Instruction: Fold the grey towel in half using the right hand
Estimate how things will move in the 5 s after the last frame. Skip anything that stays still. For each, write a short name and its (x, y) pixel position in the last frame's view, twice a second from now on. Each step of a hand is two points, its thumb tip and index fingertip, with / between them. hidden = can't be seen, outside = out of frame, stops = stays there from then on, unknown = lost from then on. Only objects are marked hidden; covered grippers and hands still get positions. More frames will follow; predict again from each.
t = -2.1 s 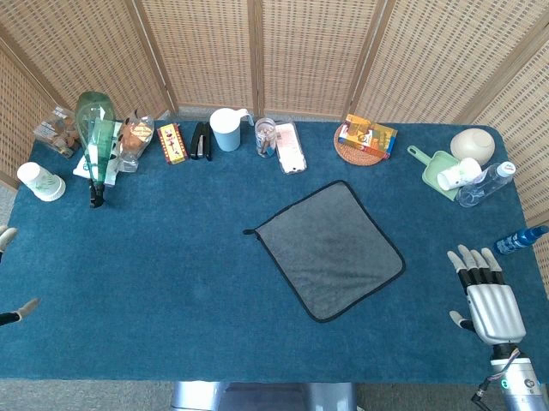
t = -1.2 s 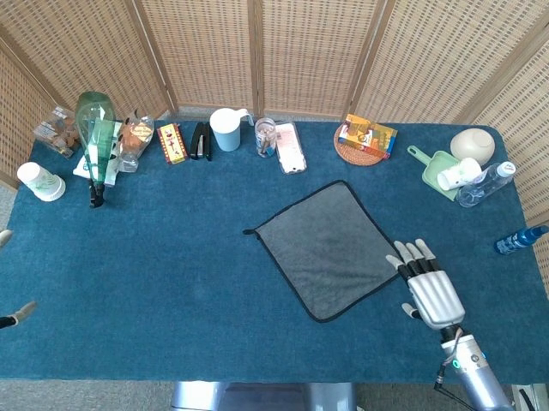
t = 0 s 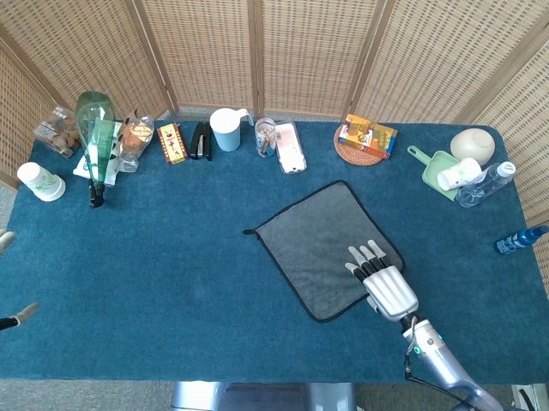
grey towel with blue underside: (330, 249) (330, 249) (330, 249) (329, 248) (329, 248) (329, 248) (328, 247) (326, 245) (322, 243) (318, 238) (315, 233)
left robot hand: (37, 305)/(15, 233) (36, 304)/(13, 234) (36, 305)/(12, 234) (36, 306)/(12, 235) (35, 306)/(11, 235) (34, 306)/(10, 234) (33, 306)/(9, 234) (32, 306)/(7, 234) (31, 307)/(5, 235) (30, 306)/(3, 236) (28, 305)/(1, 236)
right robot hand: (368, 297)/(346, 265) (366, 296)/(344, 265) (365, 295)/(343, 264) (360, 291)/(345, 270) (355, 290)/(349, 283) (352, 288)/(349, 285) (349, 285)/(345, 282) (342, 279)/(338, 276) (329, 270)/(325, 267) (317, 255)/(314, 252) (308, 241)/(305, 237)

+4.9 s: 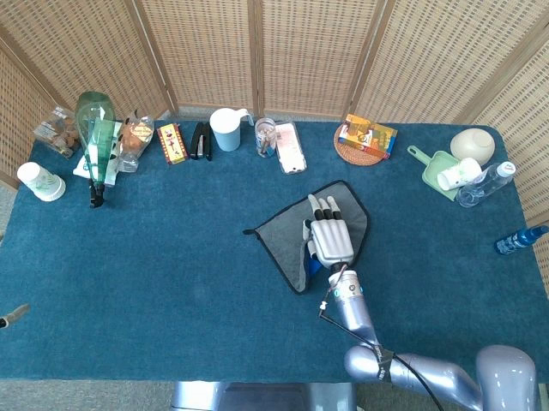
right robot hand: (309, 242)/(306, 238) (304, 234)/(300, 229) (302, 230)/(299, 226) (300, 225)/(298, 222) (299, 222)/(296, 218) (300, 219)/(298, 210) (298, 235)/(300, 181) (301, 242)/(301, 185) (321, 255)/(316, 200) (320, 260)/(315, 207) (319, 262)/(315, 209)

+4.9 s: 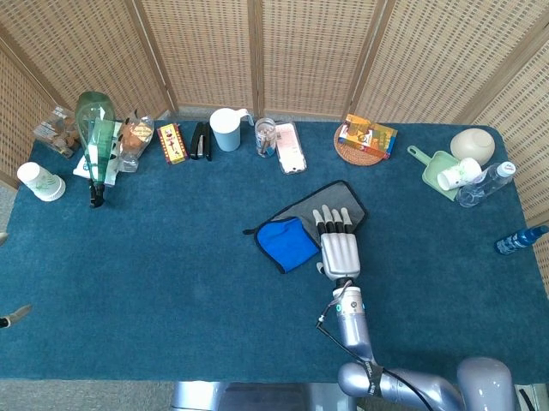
right robot hand: (318, 264)/(314, 211) (322, 256)/(321, 203) (330, 241)/(328, 205) (332, 239)/(331, 229) (327, 231)/(325, 225) (322, 218)/(319, 210) (320, 208)/(317, 197) (319, 195)/(316, 170) (326, 194)/(321, 151) (325, 192)/(319, 145) (317, 191)/(311, 145)

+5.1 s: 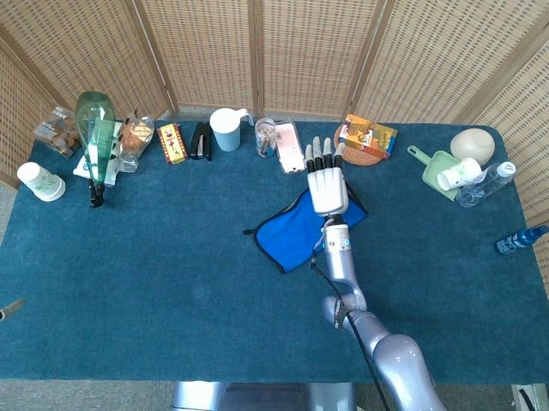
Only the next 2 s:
left robot hand: (24, 301)/(0, 231) (22, 301)/(0, 231) (31, 301)/(8, 232) (40, 304)/(21, 234) (42, 306)/(24, 236)
right robot hand: (316, 191)/(309, 146) (316, 193)/(310, 148) (315, 202)/(305, 153) (325, 220)/(312, 165) (366, 245)/(356, 185)

